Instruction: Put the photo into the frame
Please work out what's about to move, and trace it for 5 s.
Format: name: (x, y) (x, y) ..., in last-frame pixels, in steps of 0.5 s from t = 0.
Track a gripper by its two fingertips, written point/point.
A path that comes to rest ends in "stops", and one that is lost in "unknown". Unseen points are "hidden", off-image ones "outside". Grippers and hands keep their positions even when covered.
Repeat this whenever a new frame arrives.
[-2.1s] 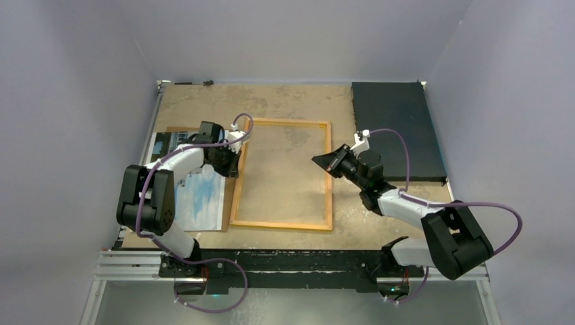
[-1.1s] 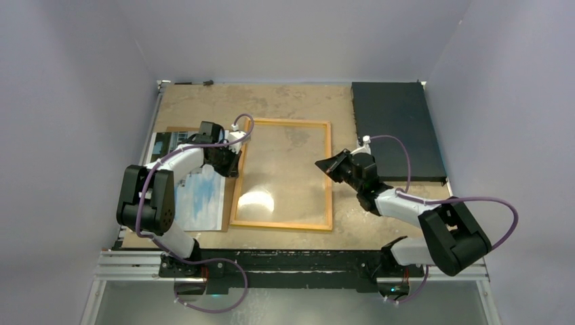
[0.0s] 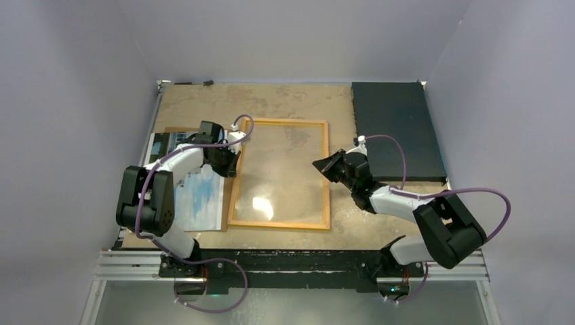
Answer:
robot's right gripper: (313, 163)/(313, 163) (314, 163)/(314, 163) (314, 164)/(314, 164) (307, 166)/(310, 167) (300, 167)/(313, 172) (295, 164)/(316, 169) (298, 167)/(321, 171) (301, 165)/(325, 168) (305, 163)/(325, 165) (312, 166)/(318, 167) (313, 172)/(319, 172)

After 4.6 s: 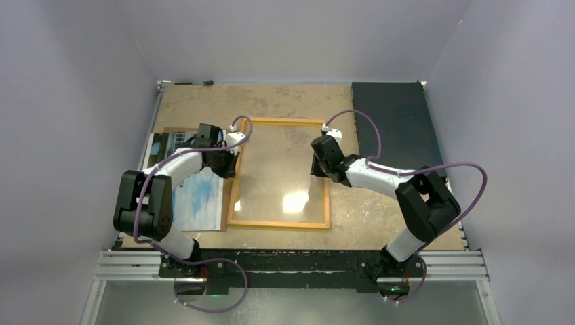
robot's left gripper: (234, 175)/(235, 175) (234, 175)/(235, 175) (234, 175)/(235, 175) (235, 175)/(236, 175) (235, 175)/(236, 175) (238, 173)/(239, 173) (230, 162)/(230, 163) (186, 157)/(188, 157) (181, 160)/(182, 160) (176, 160)/(179, 161) (123, 170)/(138, 171)
robot's right gripper: (313, 168)/(318, 169) (311, 172)/(319, 173) (307, 170)/(316, 171) (312, 144)/(330, 148) (311, 151)/(330, 156) (311, 139)/(329, 143) (298, 143)/(309, 144) (274, 200)/(276, 200) (278, 208)/(278, 208) (278, 208)/(279, 207) (217, 169)/(234, 162)

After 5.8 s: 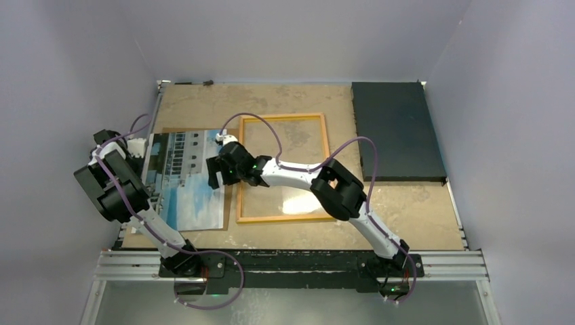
robot's left gripper: (136, 186)/(140, 186) (142, 184)/(144, 184) (144, 184)/(146, 184) (144, 183)/(146, 184) (151, 180)/(153, 181) (152, 181)/(154, 181) (152, 182)/(154, 182) (158, 185)/(163, 186) (143, 185)/(149, 185) (150, 190)/(154, 191) (158, 186)/(162, 187)

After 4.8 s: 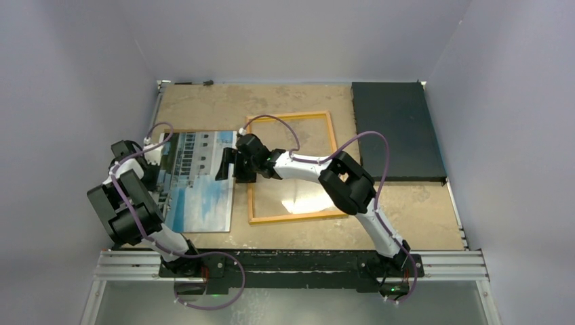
robot's left gripper: (153, 189)/(157, 190) (161, 186)/(165, 187) (140, 197)/(150, 199) (142, 203)/(153, 205) (155, 204)/(162, 205) (126, 195)/(145, 198) (128, 209)/(139, 211) (137, 213)/(144, 215) (140, 214)/(146, 215) stops
robot's right gripper: (217, 179)/(236, 182) (217, 183)/(237, 186) (217, 186)/(237, 189) (217, 192)/(238, 194) (217, 192)/(238, 194) (217, 193)/(237, 195) (216, 205)/(237, 205) (216, 210)/(237, 210) (215, 214)/(236, 213) (214, 215)/(236, 215) (213, 221)/(233, 223)

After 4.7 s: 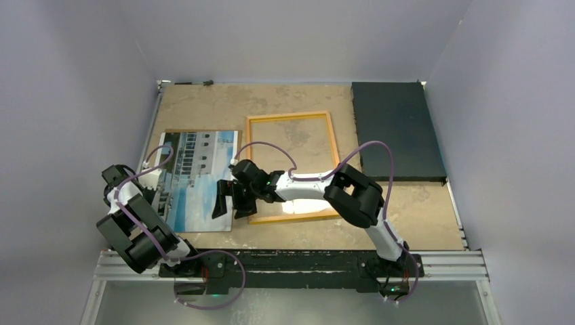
robot's left gripper: (145, 214)/(148, 215) (145, 214)/(148, 214) (145, 214)/(148, 215) (145, 214)/(148, 215) (148, 214)/(151, 215) (149, 214)/(152, 215) (149, 214)/(151, 214) (148, 213)/(151, 214) (149, 213)/(151, 214) (153, 208)/(157, 209) (143, 190)/(150, 191)
robot's right gripper: (214, 217)/(235, 217) (213, 223)/(233, 225) (211, 224)/(231, 227) (210, 223)/(229, 227) (215, 222)/(237, 223) (213, 221)/(234, 224) (212, 220)/(232, 225) (212, 220)/(232, 225) (211, 219)/(231, 223) (204, 193)/(226, 193) (217, 175)/(240, 175)

